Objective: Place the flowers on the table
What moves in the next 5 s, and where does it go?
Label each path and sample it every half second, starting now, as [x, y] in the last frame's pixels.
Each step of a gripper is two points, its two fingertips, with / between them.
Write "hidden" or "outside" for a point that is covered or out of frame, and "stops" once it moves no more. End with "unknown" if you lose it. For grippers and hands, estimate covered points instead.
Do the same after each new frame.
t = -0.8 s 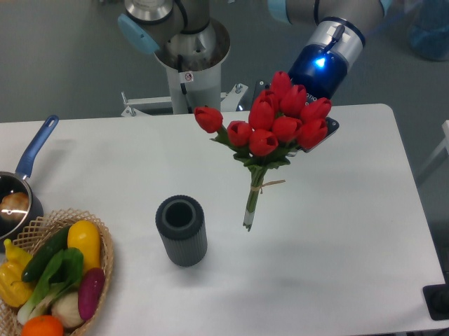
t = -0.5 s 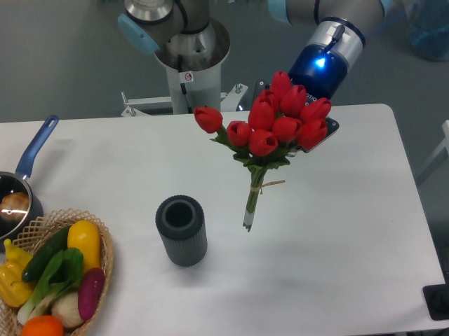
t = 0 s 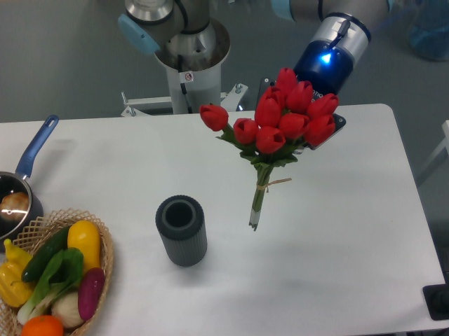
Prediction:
red tulip bouquet: [274, 136] [273, 142] [272, 148] [267, 152] [264, 151] [260, 157] [258, 169] [257, 180] [262, 190] [263, 195] [262, 201]
gripper: [282, 164]/[257, 150] [292, 167]/[266, 154] [287, 172]/[265, 164] [291, 171]/[270, 164] [294, 161]/[273, 152] [278, 165]/[263, 153] [276, 180]/[264, 166] [271, 188]/[261, 173] [275, 196]/[265, 181] [277, 200]/[266, 184] [273, 203]/[262, 187]

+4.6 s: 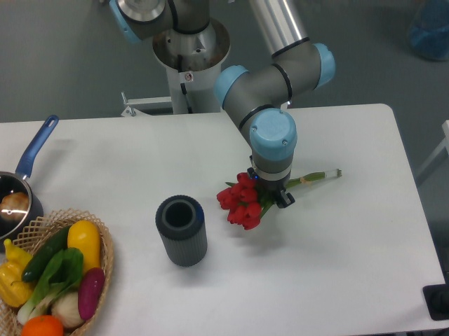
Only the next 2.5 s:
red tulip bouquet: [262, 196] [262, 202] [262, 208] stops
gripper: [277, 200]/[266, 185] [271, 203]/[261, 187] [271, 205]/[259, 187] [285, 210]/[264, 180] [291, 213]/[264, 186] [274, 203]/[246, 177]

